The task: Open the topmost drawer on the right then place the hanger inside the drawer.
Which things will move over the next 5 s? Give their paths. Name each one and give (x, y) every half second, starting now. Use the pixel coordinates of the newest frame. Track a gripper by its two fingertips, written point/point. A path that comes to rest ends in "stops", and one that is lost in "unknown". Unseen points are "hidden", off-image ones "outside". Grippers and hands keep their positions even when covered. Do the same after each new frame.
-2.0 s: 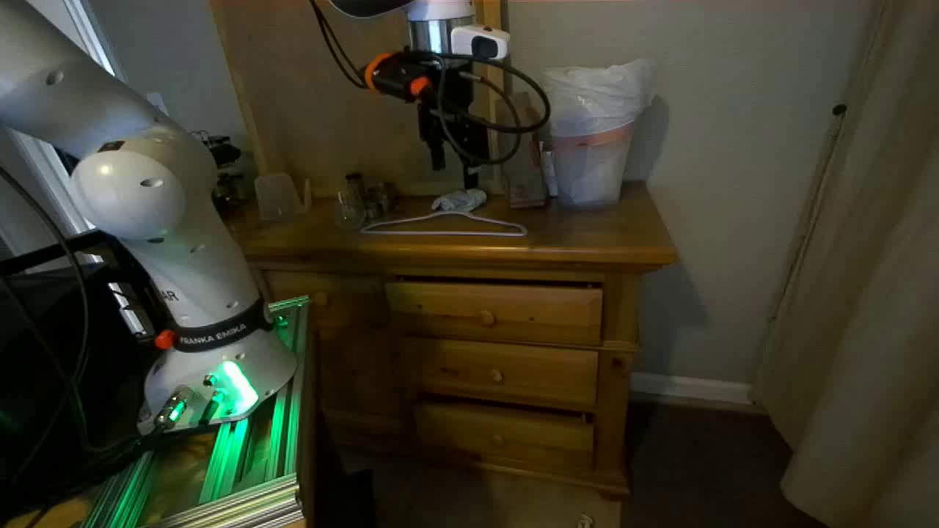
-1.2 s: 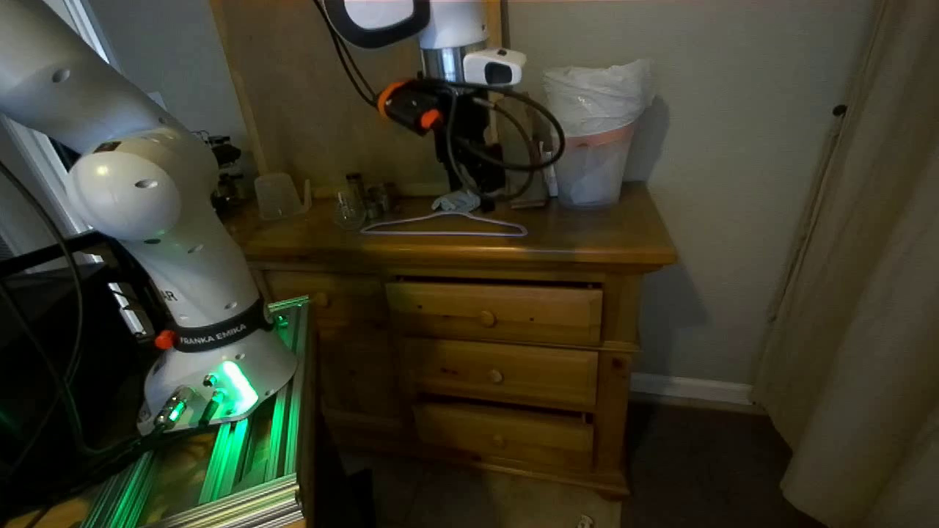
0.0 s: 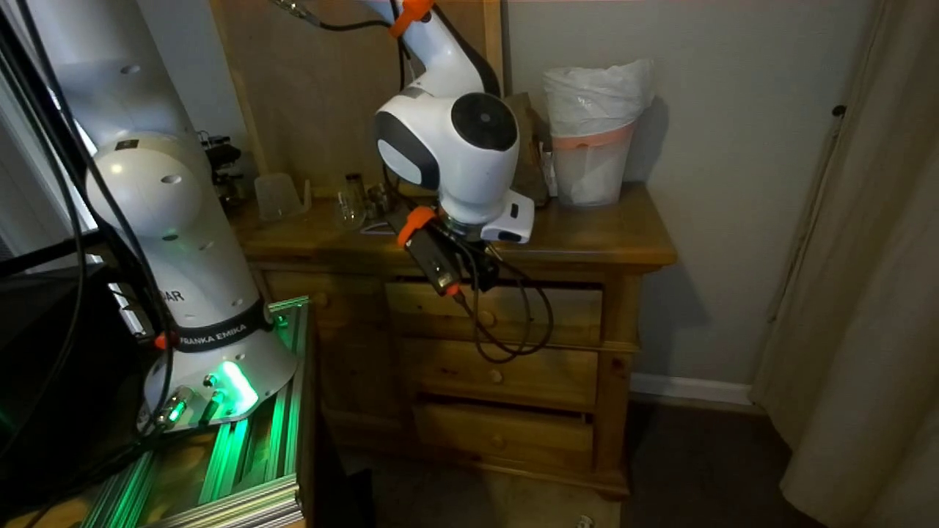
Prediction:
gripper: (475, 286)/(448, 251) (475, 302)/(451, 263) (472, 316)/(452, 278) (470, 333)/(453, 297) (470, 331)/(454, 295) (471, 332)/(459, 299) (475, 335)/(466, 304) (482, 337)/(474, 307) stops

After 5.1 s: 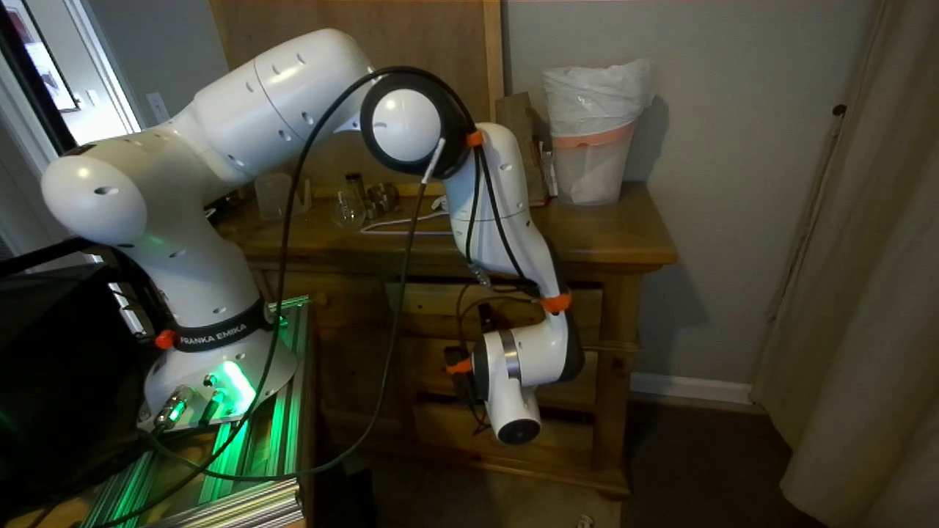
gripper: (487, 337)/(480, 308) (492, 334)/(485, 305) (489, 336)/(482, 307) (484, 334)/(479, 310) (483, 325)/(480, 310) (483, 327)/(480, 312) (479, 338)/(477, 321) (476, 350)/(473, 332) (475, 354)/(473, 335) (490, 380)/(486, 350) (505, 388)/(494, 345)

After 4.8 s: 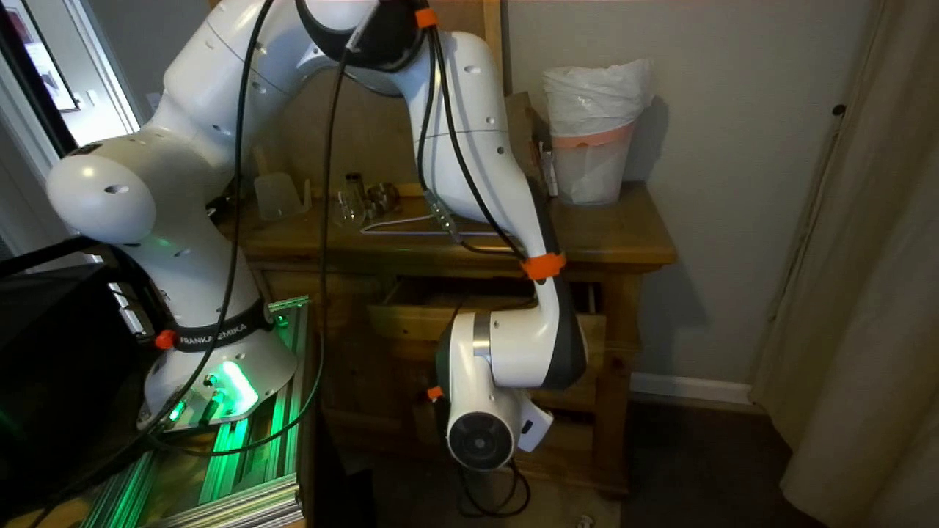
gripper: (503, 394)/(495, 351) (502, 370)/(487, 330) (497, 353)/(479, 316) (503, 336)/(478, 305) (517, 286)/(483, 271) (510, 257)/(473, 253) (503, 235)/(465, 238) (503, 235)/(465, 239) (495, 200)/(458, 210) (488, 185)/(454, 195) (483, 215)/(451, 223)

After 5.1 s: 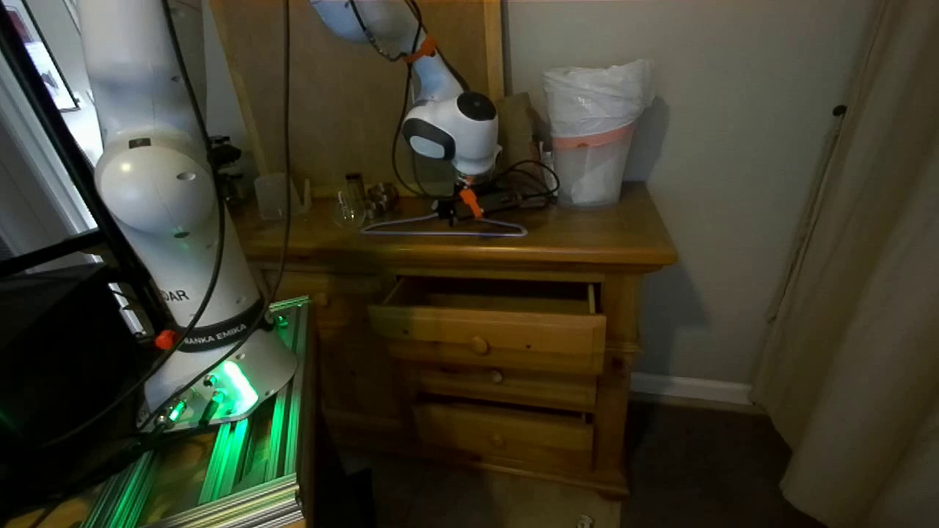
gripper: (483, 217)/(451, 225) (487, 214)/(456, 223) (490, 208)/(460, 216) (487, 214)/(466, 219) (480, 215)/(474, 216) (481, 213)/(473, 215) (489, 208)/(465, 215) (495, 209)/(469, 216) (489, 212)/(479, 215) (487, 212)/(481, 214) (485, 204)/(480, 205)

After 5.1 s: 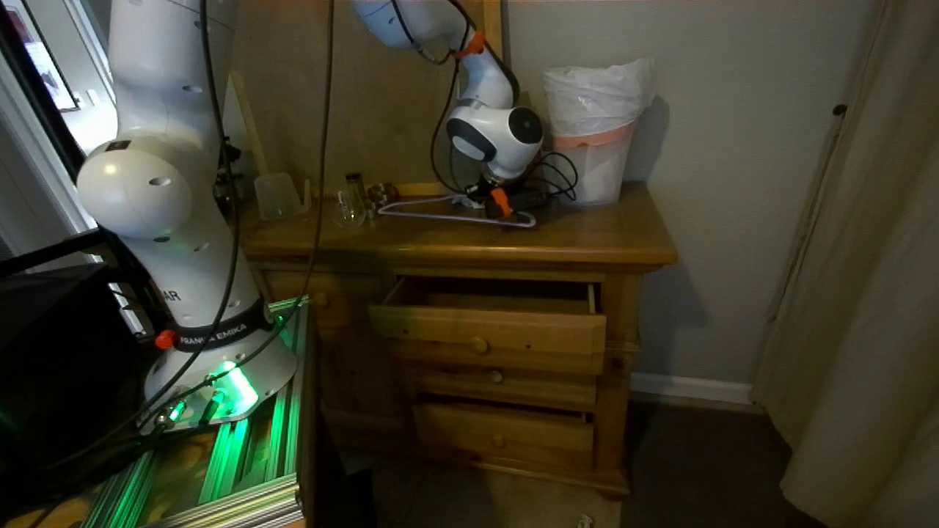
white plastic hanger: (459, 210) (448, 204) (437, 199) (428, 212) (423, 214) (433, 209) (444, 207) (447, 229) (459, 244) (471, 257) (474, 262)
gripper: (484, 201)/(479, 202) (472, 186)/(466, 188) (461, 184)/(455, 187) (451, 196)/(445, 199) (447, 197)/(441, 201) (453, 189)/(447, 192) (466, 189)/(460, 193) (474, 213)/(467, 216) (486, 228)/(479, 231) (500, 240)/(493, 243) (500, 255)/(493, 258)

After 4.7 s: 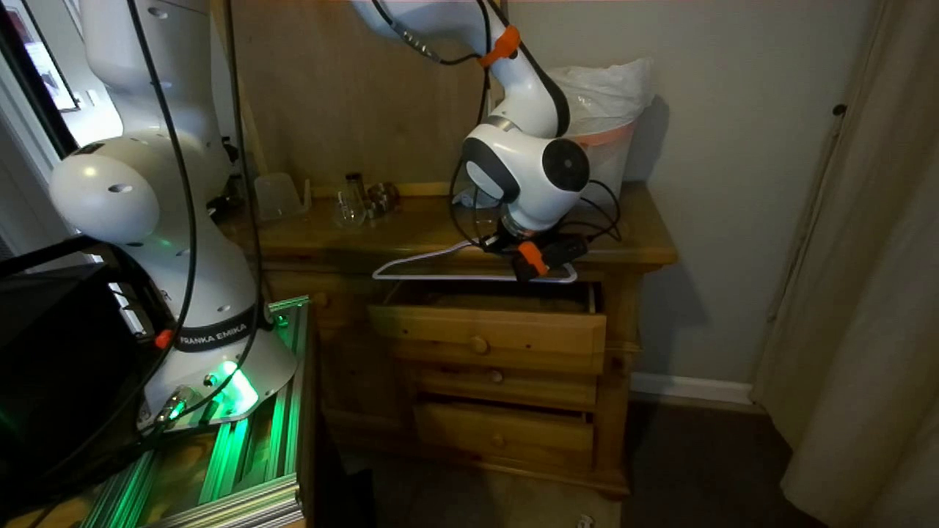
white plastic hanger: (475, 263) (474, 261) (470, 257) (465, 254) (462, 258) (465, 268) (472, 276) (479, 285) (485, 293) (490, 300) (496, 304)
gripper: (502, 248)/(495, 250) (500, 253)/(493, 256) (496, 241)/(489, 244) (496, 240)/(487, 243) (496, 255)/(487, 255) (500, 269)/(491, 268) (510, 277)/(501, 278) (519, 278)/(511, 279) (529, 284)/(521, 284) (532, 290)/(522, 290) (539, 293)/(516, 293)

